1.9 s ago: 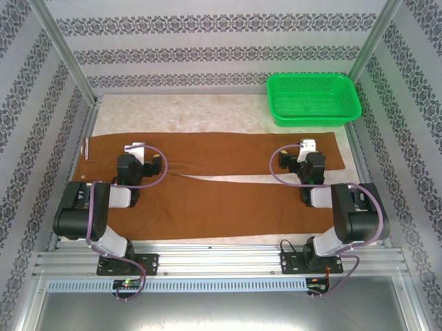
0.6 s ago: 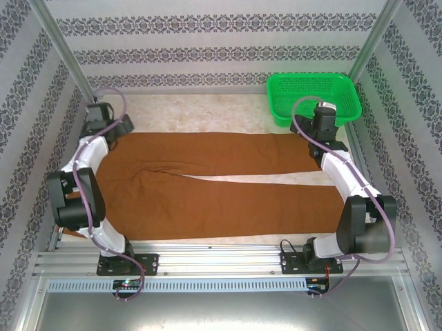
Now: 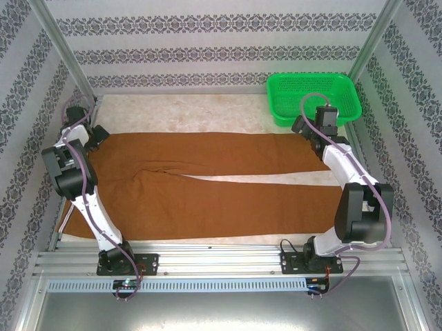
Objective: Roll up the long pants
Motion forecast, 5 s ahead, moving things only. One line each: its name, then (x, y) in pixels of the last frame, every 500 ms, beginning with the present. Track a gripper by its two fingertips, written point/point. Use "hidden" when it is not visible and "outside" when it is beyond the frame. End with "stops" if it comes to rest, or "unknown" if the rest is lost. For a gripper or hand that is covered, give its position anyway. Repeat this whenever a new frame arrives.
brown long pants: (207, 188) (207, 187) (206, 185) (205, 186) (206, 189) (209, 193) (210, 195) (210, 195) (210, 194) (210, 186) (206, 162)
robot's left gripper: (87, 152)/(102, 138) (85, 149)/(101, 136) (88, 147)/(96, 141) (96, 149)/(97, 149) (101, 147)/(102, 147) (103, 147)/(104, 147) (103, 149)/(104, 148) (104, 149)/(104, 148) (104, 149)/(105, 148) (98, 133)/(98, 133) (97, 106)/(97, 105)
robot's right gripper: (301, 124)/(322, 135) (296, 122)/(317, 133) (296, 115)/(317, 126) (303, 121)/(323, 133) (328, 151)/(345, 165) (329, 169)/(329, 169) (330, 166)/(350, 182) (339, 155)/(356, 170) (341, 158)/(341, 158) (350, 131)/(351, 131) (351, 118)/(351, 118)

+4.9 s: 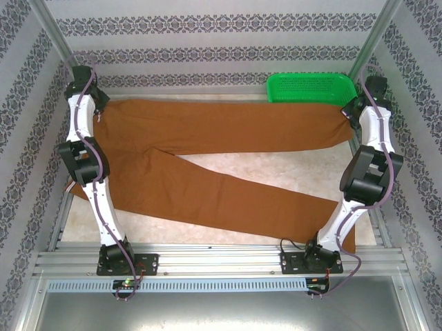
brown long pants: (207, 163) (206, 156) (205, 148) (204, 153) (201, 167) (199, 180) (198, 183) (198, 183) (198, 181) (199, 175) (200, 168)
robot's left gripper: (97, 107)/(98, 106) (98, 109)/(99, 109) (97, 101)/(97, 100) (93, 110)/(94, 109) (81, 134)/(82, 133) (77, 167)/(79, 158) (62, 143)/(64, 126) (144, 125)/(144, 125) (170, 160)/(170, 160) (173, 166)/(173, 166) (162, 150)/(170, 147)
robot's right gripper: (353, 117)/(353, 117) (344, 129)/(345, 130) (359, 112)/(359, 112) (362, 126)/(363, 127) (361, 176)/(361, 177) (357, 189)/(371, 213) (343, 168)/(361, 190) (272, 165)/(273, 165) (266, 202)/(267, 202) (272, 183)/(273, 184) (282, 173)/(283, 173)

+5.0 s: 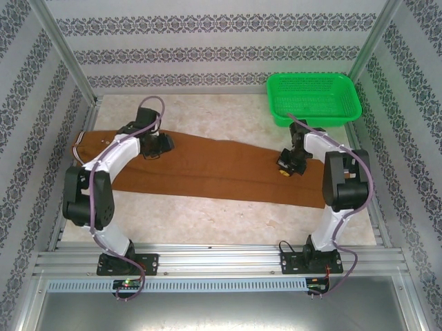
robot's left gripper: (162, 150)/(170, 147) (110, 160)/(119, 149) (100, 152)/(108, 140) (103, 163)/(111, 150) (106, 171)/(115, 158) (115, 170)/(116, 169) (108, 152)/(108, 152) (111, 154)/(111, 154) stops
robot's right gripper: (283, 173)/(283, 173) (267, 166)/(275, 170) (269, 165)/(277, 170) (275, 165)/(283, 170) (273, 165)/(282, 170) (275, 166)/(283, 171) (301, 177)/(314, 189) (304, 188)/(317, 200) (314, 181)/(326, 194) (314, 180)/(326, 192) (319, 185)/(321, 187)

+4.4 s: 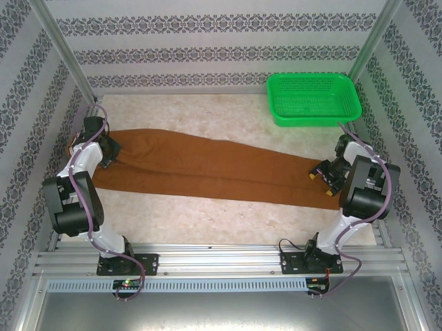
robot's left gripper: (112, 155)/(112, 155) (112, 155)/(112, 155) (113, 155)/(113, 155) (114, 155)/(114, 155) (106, 134)/(106, 134) (100, 152)/(100, 152) (102, 172)/(102, 171) (100, 181)/(101, 181) (96, 182)/(100, 178) (92, 160)/(103, 149) (102, 166)/(107, 161)
robot's right gripper: (314, 179)/(327, 192) (319, 185)/(322, 188) (318, 182)/(323, 188) (321, 181)/(322, 182) (330, 163)/(330, 163) (332, 176)/(332, 177) (324, 194)/(325, 195) (324, 195)/(325, 196) (331, 194)/(340, 210) (311, 169)/(329, 186) (308, 180)/(309, 181)

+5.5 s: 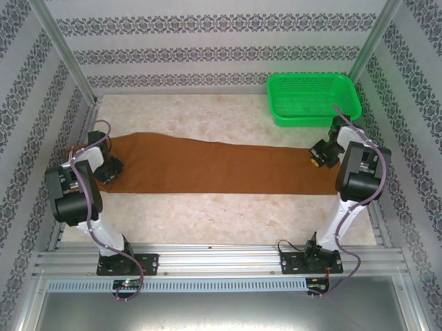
brown long pants: (197, 167) (197, 167) (196, 165) (196, 164) (199, 166) (178, 165) (178, 165) (178, 165) (179, 165) (178, 165) (164, 161)
robot's left gripper: (112, 179)/(117, 174) (134, 142)/(142, 137) (142, 146)/(149, 142) (144, 144)/(151, 141) (147, 145)/(153, 142) (144, 152)/(151, 148) (165, 148)/(173, 143) (184, 151)/(192, 148) (193, 154)/(193, 154) (187, 143)/(187, 143) (121, 137)/(121, 137)
robot's right gripper: (314, 163)/(315, 163) (320, 165)/(334, 182) (322, 177)/(336, 194) (335, 176)/(335, 177) (312, 152)/(312, 152) (202, 154)/(203, 154) (213, 151)/(236, 156) (228, 159)/(249, 165) (226, 161)/(247, 168) (234, 160)/(254, 168) (242, 154)/(262, 163)

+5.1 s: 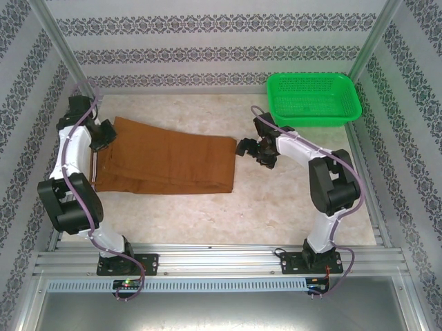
brown long pants: (162, 161) (153, 160) (149, 162) (151, 164) (161, 161) (179, 156) (198, 150) (198, 150) (198, 150) (203, 151) (208, 152)
robot's left gripper: (112, 139)/(112, 139) (91, 140)/(91, 140) (75, 150)/(85, 143) (116, 155)/(123, 151) (150, 146)/(150, 146) (195, 124)/(195, 124) (196, 117)/(196, 117) (186, 167)/(195, 170) (182, 190)/(195, 196) (191, 194)/(204, 204) (205, 203)/(214, 217)
robot's right gripper: (241, 155)/(261, 164) (237, 157)/(257, 166) (236, 157)/(256, 165) (212, 155)/(231, 161) (233, 163)/(233, 163) (218, 196)/(219, 196) (221, 186)/(245, 181) (235, 175)/(257, 178) (226, 178)/(232, 179) (242, 179)/(248, 182) (235, 175)/(254, 182)

